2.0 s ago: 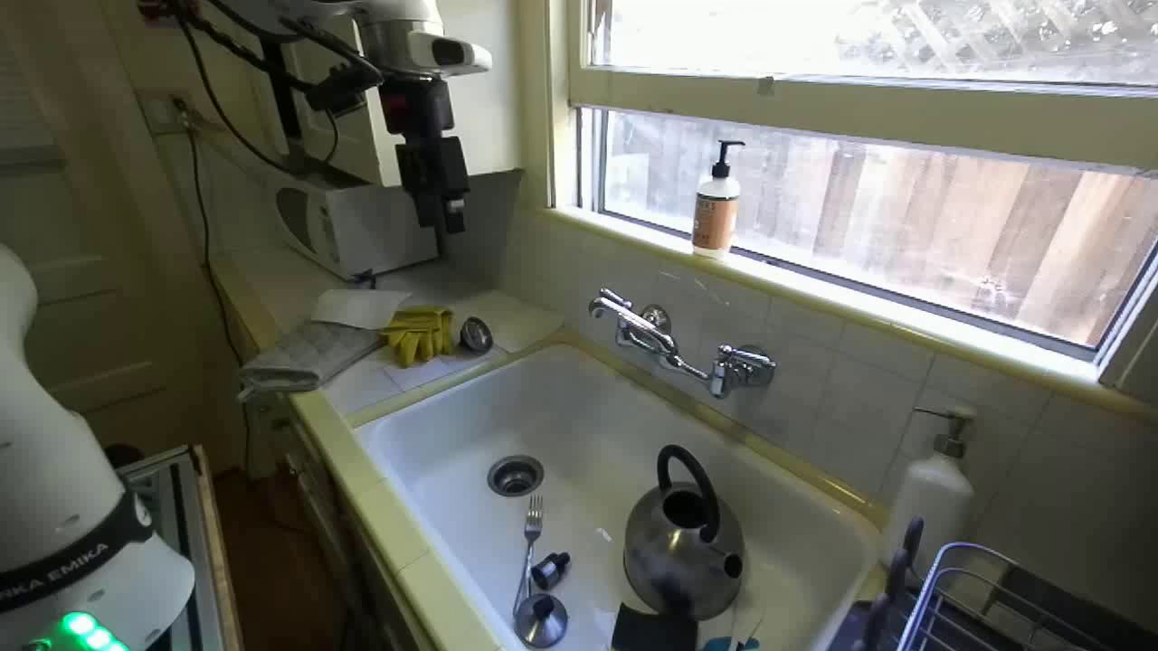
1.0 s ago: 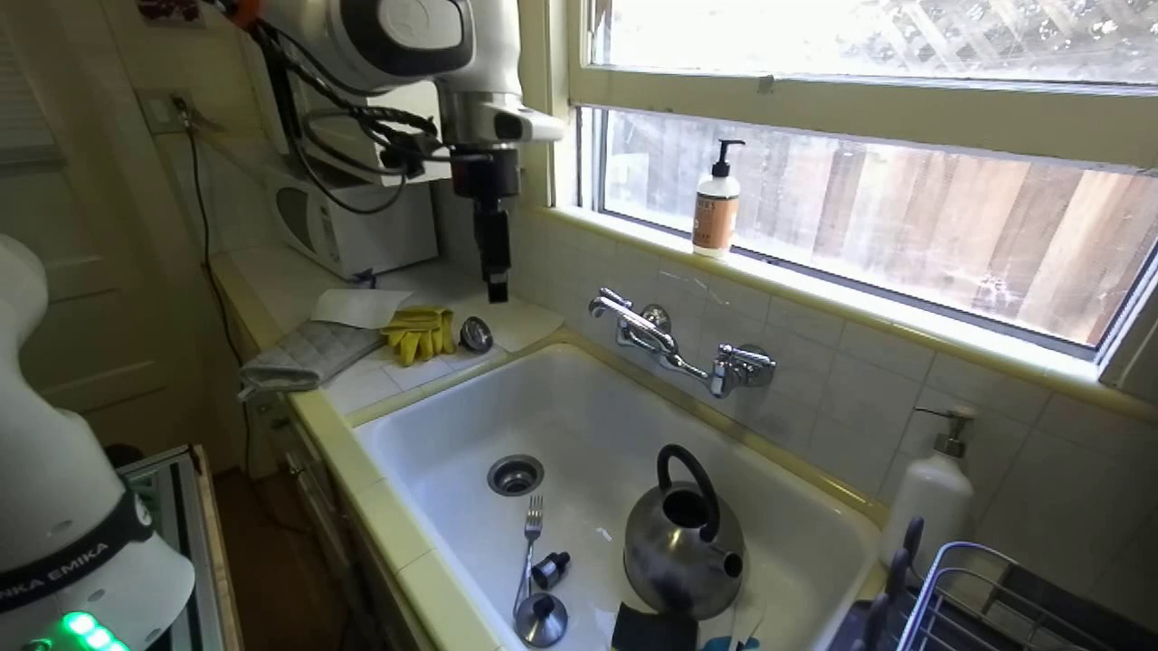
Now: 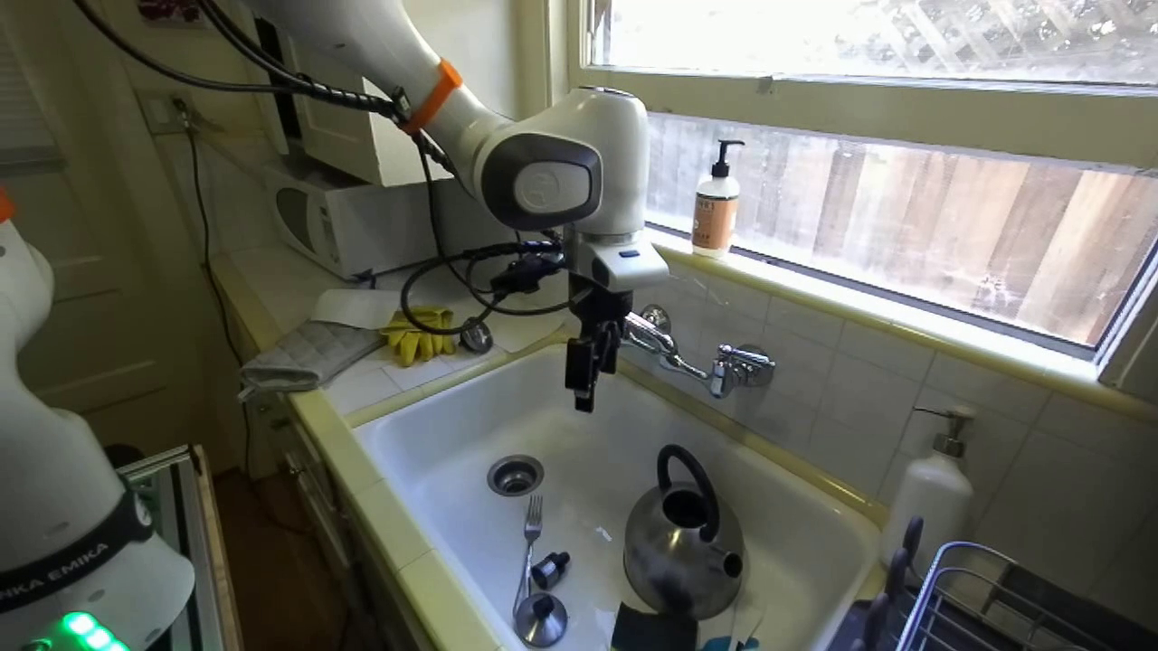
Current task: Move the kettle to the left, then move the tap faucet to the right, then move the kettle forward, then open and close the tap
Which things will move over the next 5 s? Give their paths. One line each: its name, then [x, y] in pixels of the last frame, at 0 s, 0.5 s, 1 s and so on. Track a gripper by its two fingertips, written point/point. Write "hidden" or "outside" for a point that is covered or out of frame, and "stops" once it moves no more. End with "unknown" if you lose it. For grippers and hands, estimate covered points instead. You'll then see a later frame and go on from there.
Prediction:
steel kettle with black handle: [684, 541] [684, 541] [684, 541] [684, 541] [684, 541] [687, 544] [669, 535] [651, 520] [638, 508] [622, 495] [622, 495]
gripper: [587, 411]/[607, 375] [599, 414]/[627, 380] [638, 441]/[673, 407] [665, 464]/[699, 427] [677, 478]/[704, 446] [685, 478]/[693, 467] [668, 470]/[671, 466] [646, 459]/[648, 455] [633, 446]/[634, 441] [616, 436]/[617, 431] [621, 428]/[626, 405]

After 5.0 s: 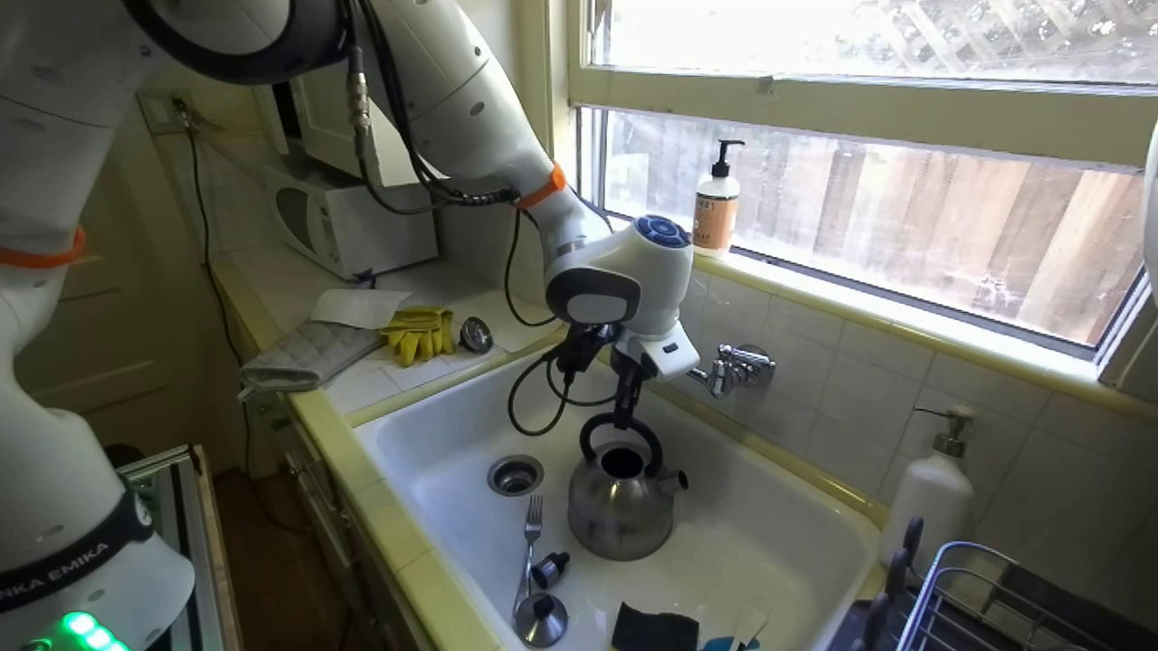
gripper: [621, 428]/[626, 405] [613, 408]/[619, 366] [610, 359]/[610, 317] [594, 332]/[593, 294] [596, 329]/[595, 291] [602, 335]/[602, 297] [606, 341]/[605, 304] [612, 342]/[608, 308] [624, 363]/[620, 329] [625, 370]/[620, 335] [628, 377]/[623, 342]

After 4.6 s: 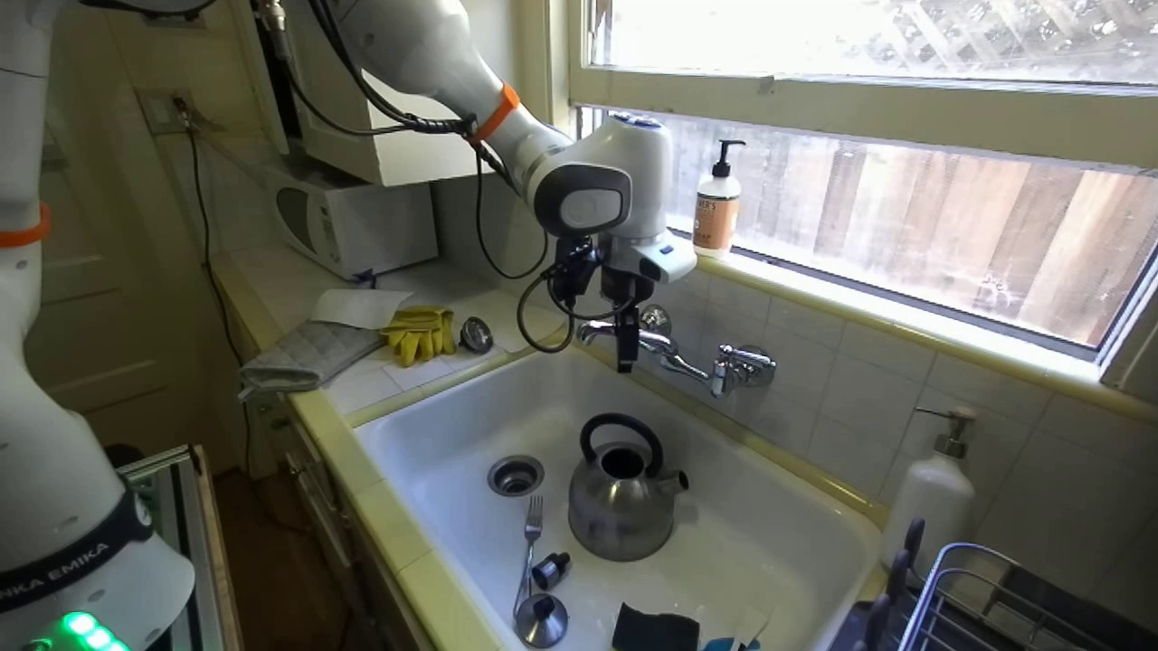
gripper: [625, 372]/[621, 337] [629, 379]/[624, 344] [629, 383]/[625, 347] [618, 387]/[615, 350] [595, 405]/[593, 367] [580, 405]/[579, 367] [573, 404]/[574, 367] [577, 416]/[580, 379] [577, 421]/[580, 383] [582, 419]/[583, 381] [581, 429]/[581, 391]

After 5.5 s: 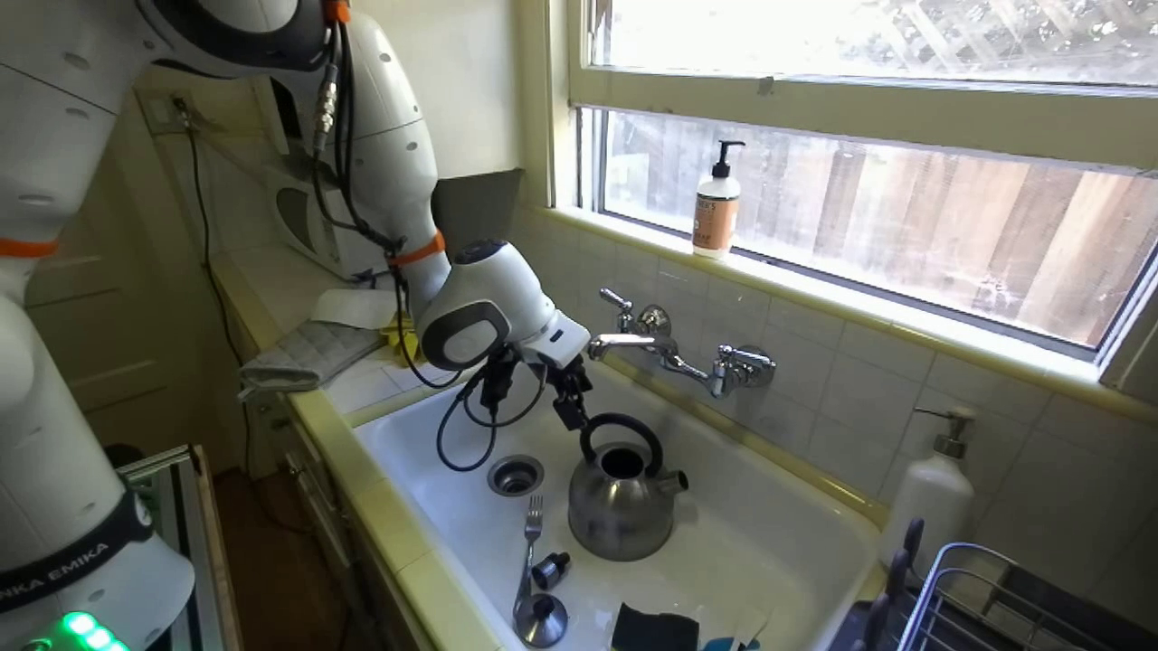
steel kettle with black handle: [622, 495] [621, 494] [617, 492] [612, 492] [607, 492] [602, 493] [599, 495] stops
gripper: [589, 428]/[586, 390] [603, 430]/[599, 397] [608, 434]/[606, 422] [600, 437]/[599, 434] [592, 442]/[592, 438] [589, 448]/[589, 444] [585, 453]/[585, 450] [589, 453]/[589, 450] [587, 453]/[588, 432] [562, 444]/[564, 413] [548, 426]/[549, 391]

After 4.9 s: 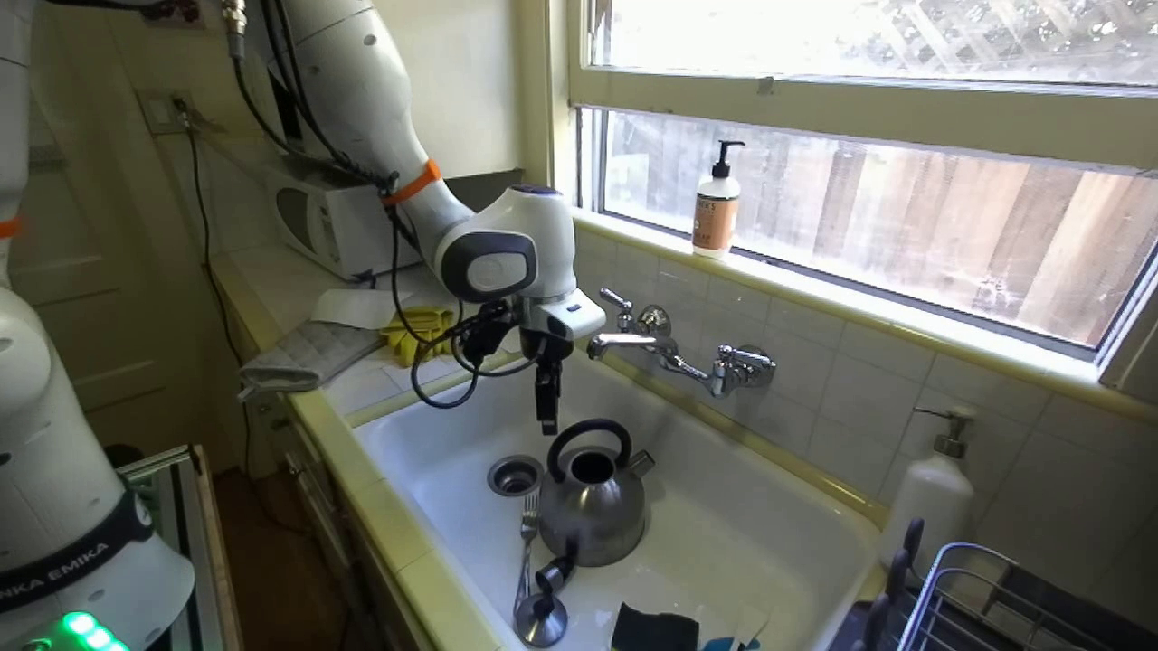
gripper: [551, 433]/[553, 399] [537, 401]/[538, 363] [533, 346]/[537, 309] [559, 311]/[563, 276] [588, 311]/[592, 277] [603, 316]/[608, 284] [608, 313]/[610, 299] [601, 317]/[601, 315] [596, 325]/[596, 325] stops

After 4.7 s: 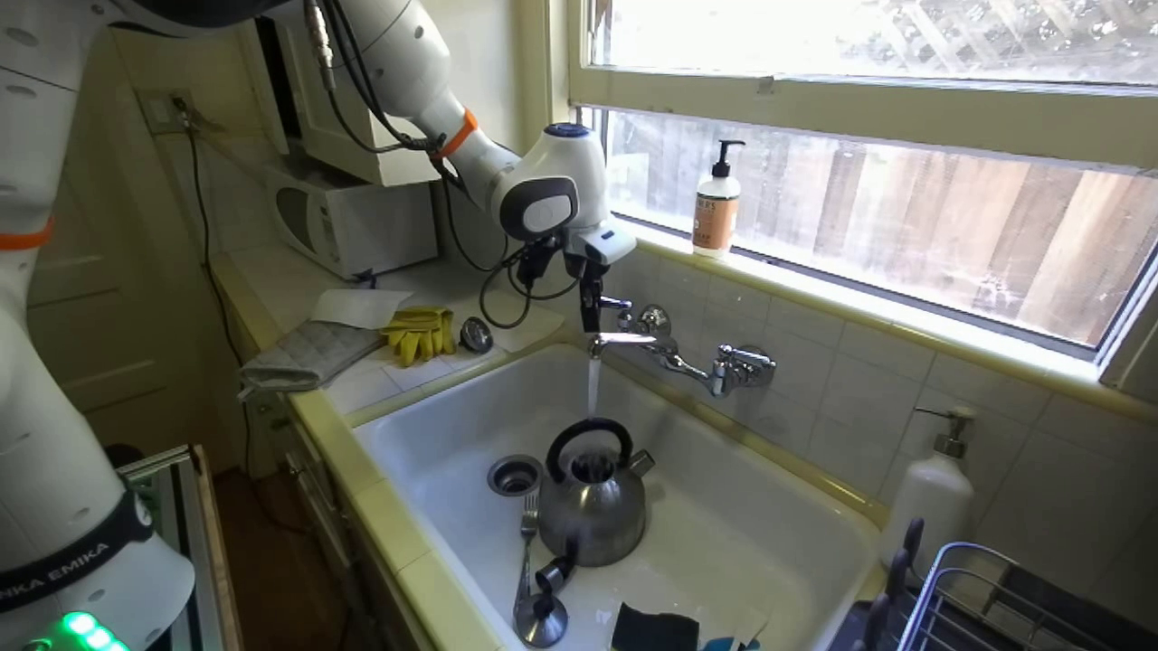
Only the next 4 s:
gripper: [596, 325]/[596, 325] [596, 319]/[596, 319] [597, 317]/[597, 317] [601, 313]/[601, 313] [604, 310]/[604, 310] [602, 312]/[602, 303] [586, 324]/[585, 298] [568, 350]/[564, 319] [561, 344]/[546, 310]

